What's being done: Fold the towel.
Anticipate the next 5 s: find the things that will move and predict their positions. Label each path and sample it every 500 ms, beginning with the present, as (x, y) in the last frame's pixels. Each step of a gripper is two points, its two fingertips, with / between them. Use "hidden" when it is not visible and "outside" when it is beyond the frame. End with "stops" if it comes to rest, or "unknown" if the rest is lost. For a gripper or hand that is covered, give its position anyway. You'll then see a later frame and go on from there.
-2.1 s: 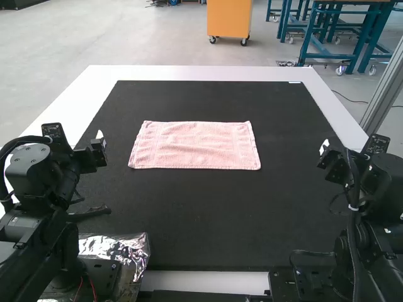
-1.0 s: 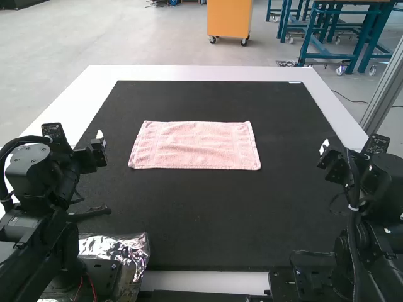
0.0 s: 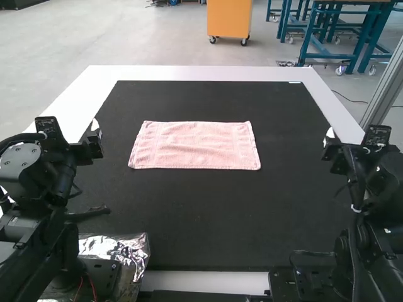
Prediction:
robot's left gripper: (53, 128)/(92, 123) (35, 105)/(81, 106) (53, 68)/(96, 73) (93, 123)/(124, 126) (106, 129)/(134, 132) (114, 126)/(140, 129) (122, 126)/(145, 129) (125, 127)/(148, 129) (127, 132)/(149, 134) (145, 135)/(145, 135) (138, 129)/(138, 129)
robot's right gripper: (332, 129)/(374, 130) (337, 118)/(384, 109) (322, 88)/(360, 82) (267, 128)/(293, 124) (254, 128)/(278, 123) (248, 133)/(270, 128) (243, 128)/(263, 124) (240, 128)/(260, 124) (240, 132)/(259, 128) (247, 130)/(247, 130) (246, 122)/(246, 122)

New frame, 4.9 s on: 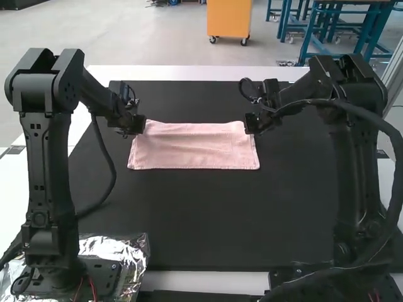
pink towel: (194, 145) (192, 145) (192, 152) (192, 156) (192, 157) (192, 157) (192, 157) (192, 156) (189, 154) (177, 154) (170, 154)
robot's left gripper: (140, 132)/(140, 132) (135, 126)/(135, 126) (131, 134)/(131, 134) (128, 153)/(131, 153) (104, 147)/(131, 145) (102, 143)/(129, 140) (102, 142)/(129, 140) (101, 141)/(128, 138) (91, 128)/(118, 124) (79, 137)/(108, 133) (80, 143)/(109, 138)
robot's right gripper: (247, 126)/(247, 126) (249, 125)/(249, 125) (254, 133)/(254, 133) (253, 150)/(259, 149) (247, 134)/(269, 132) (241, 147)/(262, 145) (243, 156)/(256, 154) (255, 142)/(255, 142) (222, 135)/(222, 135) (181, 143)/(181, 143) (158, 144)/(158, 144)

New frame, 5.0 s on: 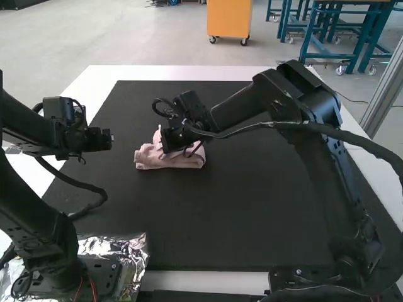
robot's left gripper: (80, 143)/(109, 138) (81, 148)/(110, 143) (81, 148)/(110, 143) (78, 141)/(108, 137) (77, 139)/(107, 135) (74, 128)/(105, 124) (93, 92)/(125, 91) (59, 37)/(100, 39) (3, 42)/(53, 41) (35, 70)/(82, 72) (14, 81)/(66, 78)
robot's right gripper: (158, 144)/(158, 144) (131, 149)/(150, 142) (143, 117)/(144, 117) (154, 139)/(154, 139) (157, 152)/(157, 152) (159, 142)/(160, 142) (190, 39)/(213, 39) (308, 12)/(348, 10) (393, 33)/outside (344, 78)/(395, 75) (342, 96)/(389, 96)

